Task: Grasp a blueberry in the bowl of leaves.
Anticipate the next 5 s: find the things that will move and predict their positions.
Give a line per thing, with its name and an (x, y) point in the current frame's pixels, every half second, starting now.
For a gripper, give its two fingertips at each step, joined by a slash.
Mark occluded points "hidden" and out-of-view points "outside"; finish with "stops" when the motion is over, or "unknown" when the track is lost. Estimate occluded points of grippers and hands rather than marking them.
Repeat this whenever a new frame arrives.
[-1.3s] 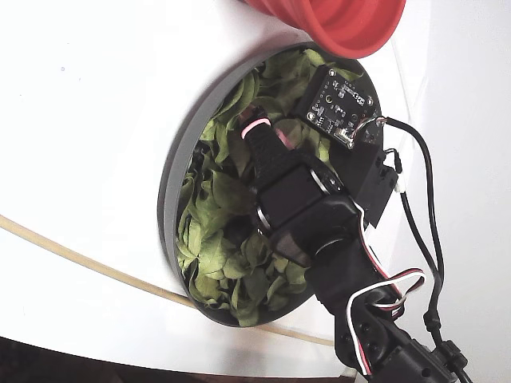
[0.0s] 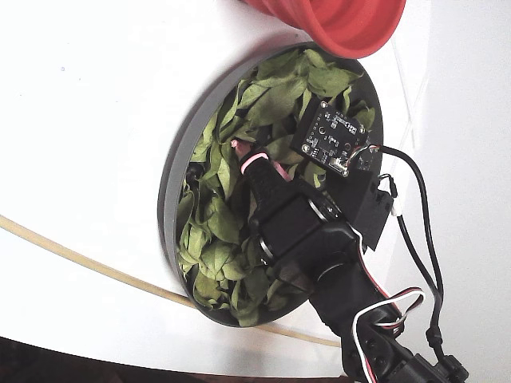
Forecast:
gripper: (270, 163)/(262, 156) (270, 163)/(262, 156) (266, 162)/(257, 155) (287, 153)/(278, 146) (298, 156)/(289, 149) (325, 149)/(317, 141) (331, 150)/(324, 142) (333, 150)/(326, 142) (343, 146)/(337, 138) (341, 143)/(334, 132) (344, 138)/(338, 127)

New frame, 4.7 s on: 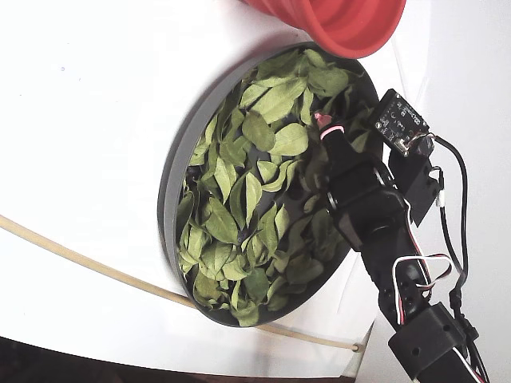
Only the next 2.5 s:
gripper: (343, 140)/(337, 129) (342, 137)/(337, 125) (340, 132)/(334, 120) (327, 140)/(322, 132) (327, 141)/(323, 134) (331, 142)/(327, 136)

